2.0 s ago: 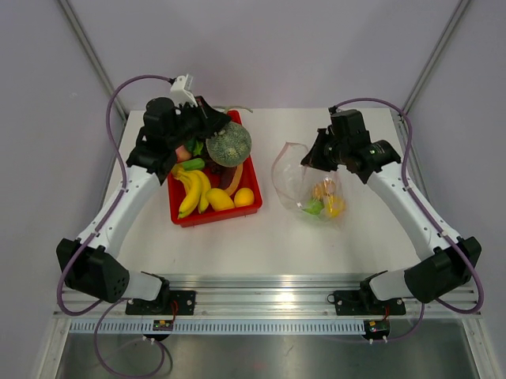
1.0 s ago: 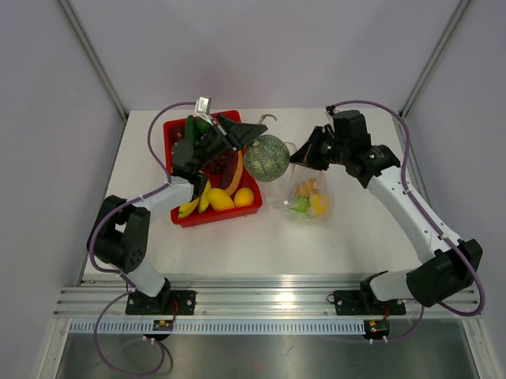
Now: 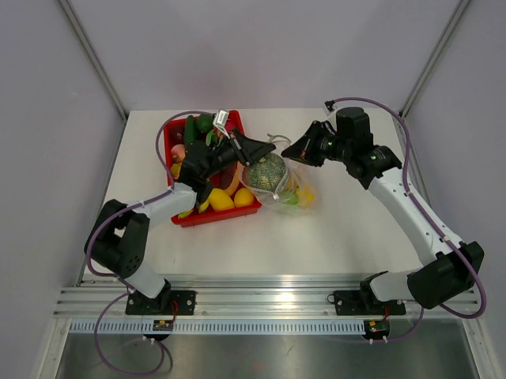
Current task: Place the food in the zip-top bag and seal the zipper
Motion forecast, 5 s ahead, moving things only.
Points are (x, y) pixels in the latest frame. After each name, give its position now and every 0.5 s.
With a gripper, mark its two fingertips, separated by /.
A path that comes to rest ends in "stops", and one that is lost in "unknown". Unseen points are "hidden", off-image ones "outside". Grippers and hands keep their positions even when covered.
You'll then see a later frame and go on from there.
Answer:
green netted melon: (266, 174) (268, 179) (272, 185) (273, 186) (275, 181) (276, 187) (292, 182) (297, 185) (313, 183) (314, 194) (322, 197)
clear zip-top bag: (281, 182) (279, 192) (283, 186) (284, 188) (282, 183) (281, 181) (290, 168) (295, 168) (311, 168) (314, 179) (320, 184)
yellow bell pepper: (304, 197) (298, 217) (308, 210) (310, 210) (304, 209) (296, 201) (306, 199) (308, 202) (329, 201) (326, 211) (340, 218)
light green fruit: (289, 197) (280, 211) (288, 206) (288, 205) (286, 201) hidden hidden (296, 202) hidden hidden (318, 213)
lumpy orange food piece: (292, 185) (295, 198) (301, 192) (302, 192) (301, 190) (294, 183) (303, 176) (302, 172) (317, 167) (326, 178) (339, 184)
robot's left gripper: (274, 145)/(274, 145) (267, 148)/(279, 152) (248, 143)/(261, 149) (243, 166)/(257, 166) (250, 167)/(250, 167) (260, 164)/(260, 164) (265, 139)/(265, 139) (279, 150)/(279, 150) (292, 150)/(292, 150) (290, 168)/(290, 168) (297, 156)/(297, 156)
robot's right gripper: (283, 154)/(283, 154) (282, 155)/(282, 155) (282, 157)/(282, 157) (283, 159)/(283, 159) (288, 157)/(288, 157) (302, 180)/(302, 180) (310, 156)/(310, 156) (314, 153)/(314, 153) (328, 146)/(328, 146) (333, 167)/(333, 167) (334, 165)/(334, 165)

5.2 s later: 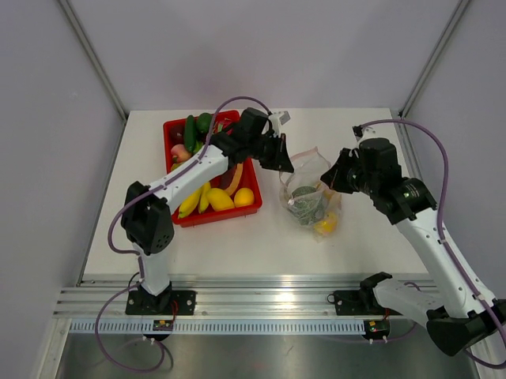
green netted melon: (308, 205) (310, 188) (310, 181) (307, 185) (300, 185) (296, 185) stops
clear zip-top bag: (310, 191) (308, 175) (305, 168) (302, 174) (296, 173) (291, 172) stops
dark green cucumber: (190, 134) (190, 134) (190, 134) (190, 134) hidden (190, 134) (190, 134) (190, 134) (193, 127) (239, 159) (260, 157)
yellow bell pepper: (325, 224) (328, 202) (331, 186) (329, 187) (323, 192) (318, 196) stops
lumpy orange food piece: (327, 194) (320, 172) (317, 162) (312, 167) (303, 166) (299, 166) stops
robot's left gripper: (294, 170)/(294, 170) (292, 144)/(292, 144) (272, 155)/(286, 155) (245, 141)/(263, 141) (212, 145)/(231, 141) (181, 139)/(203, 134) (176, 138)/(195, 134) (184, 143)/(195, 140) (183, 140)/(195, 138) (227, 165)/(239, 169) (247, 170)/(259, 174)
robot's right gripper: (324, 177)/(324, 177) (327, 135)/(327, 135) (310, 164)/(310, 164) (300, 157)/(300, 157) (293, 150)/(293, 150) (291, 148)/(291, 148) (294, 149)/(294, 149) stops

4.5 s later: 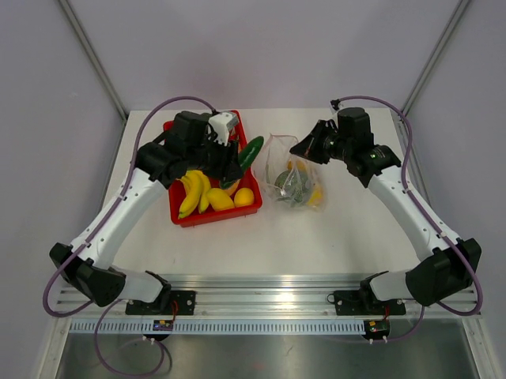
dark green cucumber: (242, 162) (262, 156) (266, 163) (277, 166) (284, 167) (290, 169) (292, 169) (293, 170) (290, 170) stops
lumpy orange food piece: (296, 167) (296, 167) (296, 168) (297, 169) (301, 171) (305, 173) stops
robot's left gripper: (232, 170)/(243, 175) (252, 165)/(263, 169) (259, 169)/(271, 171) (267, 175)/(279, 179) (274, 173)/(286, 177) (268, 178)/(286, 184) (231, 158)/(244, 161) (195, 144)/(221, 142) (187, 120)/(211, 116) (195, 125)/(217, 122) (199, 125)/(213, 123)
robot's right gripper: (292, 150)/(292, 150) (294, 151)/(294, 151) (297, 153)/(297, 153) (297, 155)/(297, 155) (299, 157)/(299, 157) (299, 157)/(299, 157) (299, 157)/(299, 157) (300, 160)/(300, 160) (297, 157)/(297, 157) stops

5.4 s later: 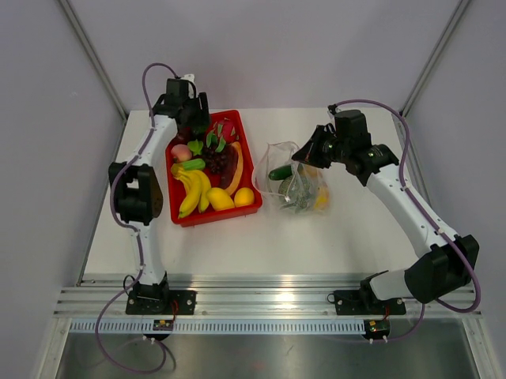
dark green cucumber: (287, 171) (287, 171) (288, 171) (290, 172) (293, 173) (295, 172) (296, 171) hidden (309, 166) stops
green avocado: (200, 120) (227, 126) (258, 160) (275, 171) (290, 180) (290, 181) (292, 172) (299, 164) (295, 170) (292, 173) (291, 175)
yellow bell pepper: (319, 199) (319, 199) (320, 199) (322, 201) (324, 202) (324, 202) (303, 206) (290, 213) (308, 213) (316, 214) (318, 214)
lumpy orange food piece: (308, 173) (308, 173) (308, 173) (310, 175) (313, 176) (312, 175) (291, 178) (275, 189) (308, 182) hidden hidden
robot's left gripper: (194, 123)/(210, 121) (217, 127)/(234, 129) (251, 158)/(264, 166) (272, 169)/(286, 172) (276, 161)/(297, 167) (254, 175)/(273, 180) (276, 167)/(276, 167) (281, 177)/(281, 177) (275, 161)/(275, 161) (250, 155)/(273, 160) (207, 173)/(229, 169)
robot's right gripper: (294, 158)/(294, 158) (294, 158)/(294, 158) (296, 159)/(296, 159) (300, 159)/(300, 159) (304, 161)/(304, 161) (304, 162)/(304, 162) (311, 154)/(311, 154) (316, 161)/(316, 161) (320, 152)/(320, 152) (314, 152)/(314, 152) (311, 151)/(311, 151)

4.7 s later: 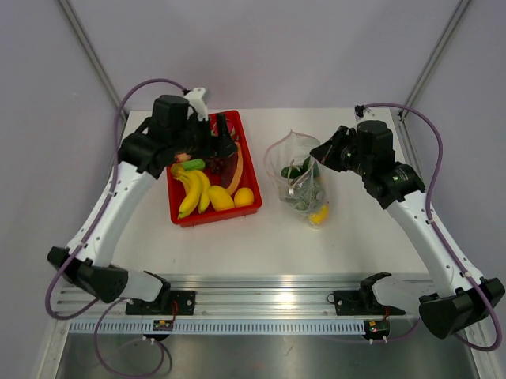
yellow mango: (220, 200) (220, 200) (221, 200) (223, 200) (224, 191) (232, 162) (277, 155) (293, 163) (294, 163) (293, 161) (293, 158)
yellow bell pepper: (318, 214) (319, 213) (319, 213) (319, 213) (319, 213) (319, 213) (319, 213) (319, 213) (319, 214) (321, 211) (326, 202)
robot's left gripper: (216, 147)/(239, 149) (210, 193)/(231, 187) (208, 196)/(232, 187) (214, 195)/(228, 190) (212, 184)/(227, 178) (214, 146)/(231, 141) (266, 138)/(283, 136) (277, 150)/(305, 151) (279, 143)/(291, 144) (264, 152)/(282, 153) (282, 164)/(282, 164)
robot's right gripper: (313, 152)/(313, 152) (311, 152)/(311, 152) (309, 153)/(309, 153) (307, 154)/(307, 154) (307, 154)/(307, 154) (306, 154)/(306, 154) (304, 154)/(304, 154) (307, 155)/(307, 155) (307, 155)/(307, 155) (308, 155)/(308, 155) (302, 136)/(305, 137)

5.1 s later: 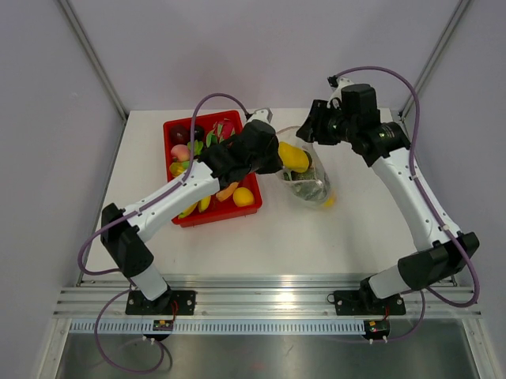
green netted melon: (309, 183) (306, 184) (305, 183) (304, 182) (304, 183) (305, 185) (303, 185) (299, 181) (298, 182) stops
clear zip-top bag: (304, 168) (302, 168) (302, 167) (301, 166) (302, 165) (303, 164) (299, 167) (293, 169) (291, 172) (289, 174) (287, 177)
yellow bell pepper: (327, 200) (324, 201) (323, 202) (322, 202) (321, 202) (318, 203) (318, 202) hidden hidden hidden (263, 172)
robot's left gripper: (282, 163)/(282, 163) (277, 159)/(277, 159) (280, 155)/(280, 155) (281, 155)/(281, 155) (278, 158)/(278, 158) (269, 156)/(288, 164) (292, 168)/(299, 189) (302, 180)/(302, 180) (294, 173)/(294, 173) stops
robot's right gripper: (298, 133)/(310, 134) (319, 175)/(337, 169) (319, 191)/(334, 182) (306, 186)/(317, 179) (307, 179)/(309, 178) (310, 172)/(311, 171) (307, 176)/(309, 175) (307, 187)/(315, 181) (317, 194)/(329, 185) (303, 181)/(310, 176) (304, 176)/(304, 176)

